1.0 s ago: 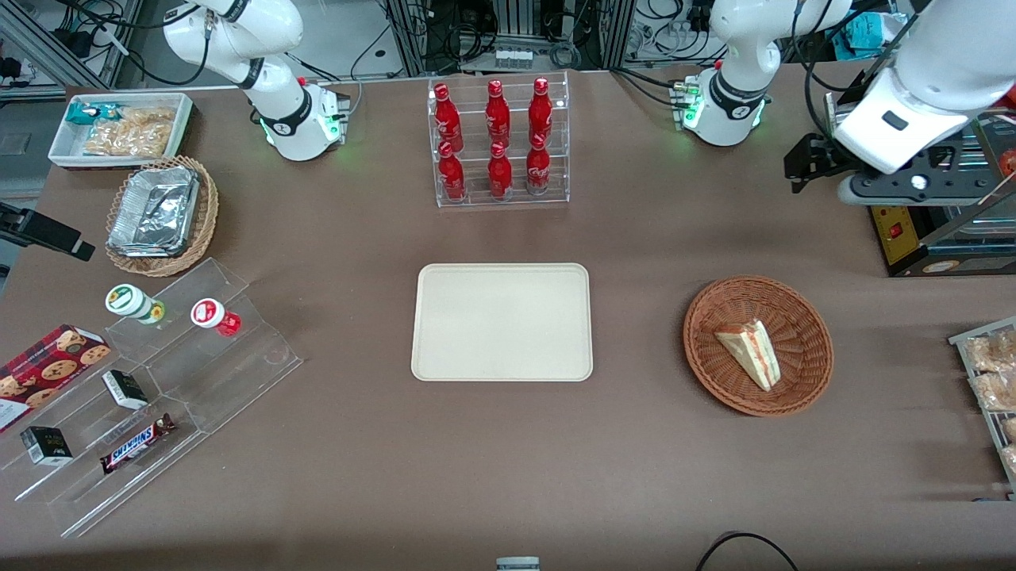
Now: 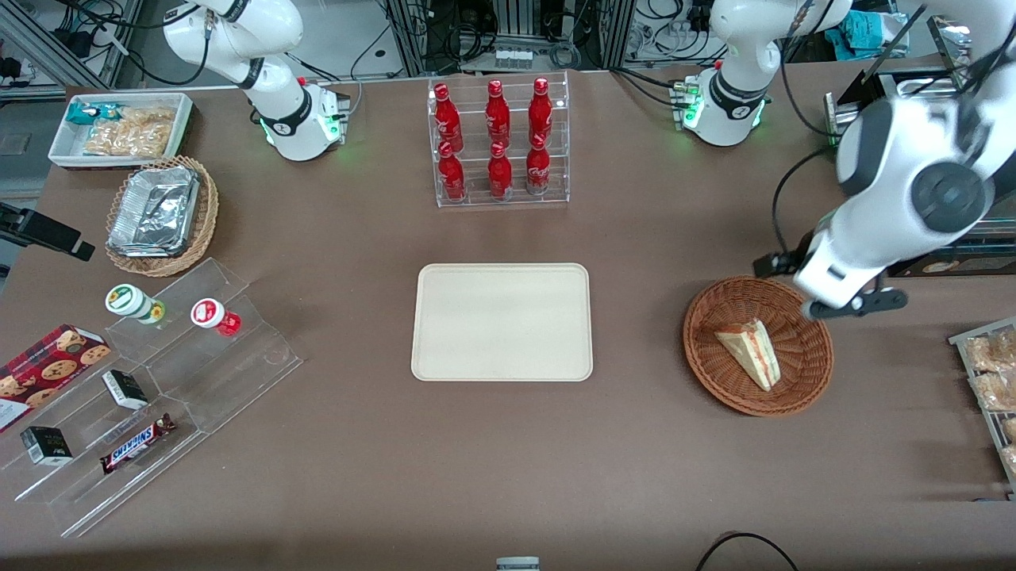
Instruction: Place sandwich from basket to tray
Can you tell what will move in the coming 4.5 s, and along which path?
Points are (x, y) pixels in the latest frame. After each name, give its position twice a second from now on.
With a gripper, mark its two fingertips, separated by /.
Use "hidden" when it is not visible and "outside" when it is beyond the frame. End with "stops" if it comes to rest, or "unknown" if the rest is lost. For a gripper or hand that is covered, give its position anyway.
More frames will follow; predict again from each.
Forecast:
triangular sandwich: (751, 352) (751, 352) (751, 352) (750, 352) (697, 340) (583, 318) (516, 315) (502, 323) stops
gripper: (764, 274)/(816, 265) (739, 320)/(780, 301) (731, 341)/(766, 319) (736, 340)/(750, 330) (712, 326)/(721, 323) (573, 282)/(581, 281) (518, 289)/(526, 289) (498, 304)/(519, 304) (530, 314)/(579, 311) (696, 282)/(758, 277)

